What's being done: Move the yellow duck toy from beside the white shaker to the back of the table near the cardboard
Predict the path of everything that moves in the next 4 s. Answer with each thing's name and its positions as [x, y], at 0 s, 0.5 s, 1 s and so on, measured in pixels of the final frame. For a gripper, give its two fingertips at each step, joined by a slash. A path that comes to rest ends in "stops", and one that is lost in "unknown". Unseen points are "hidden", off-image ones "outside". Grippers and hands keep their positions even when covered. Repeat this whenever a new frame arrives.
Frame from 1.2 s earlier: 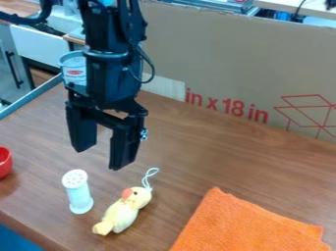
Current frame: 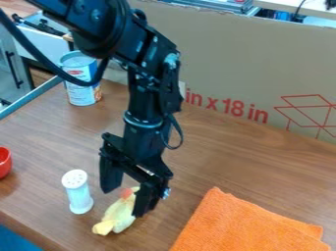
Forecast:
yellow plush duck: [123, 211] [124, 212] [123, 211] [154, 129] [176, 108] [172, 121] [168, 128] [163, 127] [160, 127]
black robot gripper: [112, 189]/[143, 213] [112, 204]/[140, 223] [115, 212]/[134, 226] [148, 131]/[165, 139] [171, 111]/[186, 116] [167, 124]/[182, 128] [152, 121]/[170, 126] [122, 94]/[148, 101] [103, 78]/[134, 85]

